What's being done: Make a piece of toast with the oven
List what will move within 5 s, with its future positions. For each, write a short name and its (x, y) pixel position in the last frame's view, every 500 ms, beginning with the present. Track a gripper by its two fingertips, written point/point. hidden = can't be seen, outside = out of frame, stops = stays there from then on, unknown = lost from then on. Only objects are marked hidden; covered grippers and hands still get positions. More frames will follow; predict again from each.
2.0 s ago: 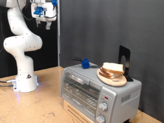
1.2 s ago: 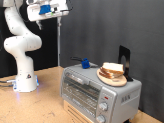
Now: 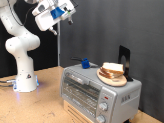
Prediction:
glass oven door with gray handle: (80, 94) (80, 94) (80, 94) (80, 94) (80, 94) (80, 94) (80, 94) (77, 96) (74, 98) (72, 101) (69, 106)
gripper: (59, 33)/(69, 26) (58, 44)/(69, 37) (60, 53)/(71, 46) (58, 61)/(70, 55) (59, 64)/(70, 58) (60, 73)/(71, 67) (58, 80)/(69, 74) (55, 81)/(66, 75) (45, 85)/(58, 80) (36, 92)/(49, 88) (30, 98)/(43, 95)

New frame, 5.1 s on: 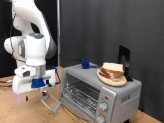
glass oven door with gray handle: (68, 107) (66, 112) (64, 116) (62, 117) stops
gripper: (29, 99)/(42, 96) (25, 106)/(39, 103) (25, 117)/(39, 115) (24, 118)/(39, 114) (18, 113)/(33, 110) (16, 108)/(31, 103) (27, 92)/(40, 83) (31, 82)/(43, 72) (46, 63)/(52, 55) (58, 54)/(62, 45) (71, 40)/(69, 35)

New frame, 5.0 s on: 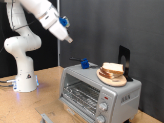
gripper: (71, 40)/(69, 35) (74, 36)/(71, 32) (82, 31)/(78, 29) (80, 32)/(78, 29) (82, 41)/(80, 38) (82, 49)/(80, 46) (81, 55)/(80, 52) (83, 59)/(82, 56) (85, 62)/(84, 59) (85, 64)/(84, 60) (87, 65)/(86, 61)

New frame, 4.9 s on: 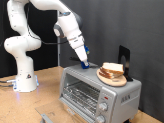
spatula with blue grip block: (86, 63) (86, 63) (85, 63) (83, 63) stops
gripper: (87, 64)/(86, 61) (87, 66)/(85, 62) (87, 66)/(85, 62) (87, 66)/(85, 62) (86, 64)/(85, 63) (86, 64)/(85, 63) (86, 67)/(86, 64) (89, 69)/(88, 64) (90, 60)/(87, 55) (85, 61)/(83, 57) (83, 64)/(81, 60)

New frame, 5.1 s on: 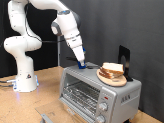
spatula with blue grip block: (83, 64) (83, 64) (83, 64) (83, 64) (83, 62) (84, 58) (84, 54) (80, 51) (73, 51) (73, 54) (72, 56)
gripper: (82, 64)/(81, 61) (82, 66)/(80, 62) (81, 65)/(80, 63) (81, 65)/(80, 63) (81, 64)/(80, 62) (82, 60)/(81, 58) (81, 56)/(81, 53) (77, 52)/(77, 50) (66, 54)/(68, 52) (62, 58)/(64, 55) (63, 59)/(65, 56)

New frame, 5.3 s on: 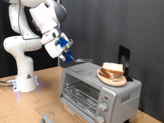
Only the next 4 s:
spatula with blue grip block: (72, 57) (76, 57) (76, 59) (77, 60) (78, 60) (80, 61) (81, 62) (82, 63) (83, 63)
gripper: (66, 59)/(68, 57) (70, 59)/(72, 57) (70, 62)/(72, 59) (71, 62)/(73, 59) (73, 64)/(75, 61) (74, 63)/(76, 60) (75, 64)/(77, 61) (76, 65)/(78, 62) (77, 65)/(79, 62)

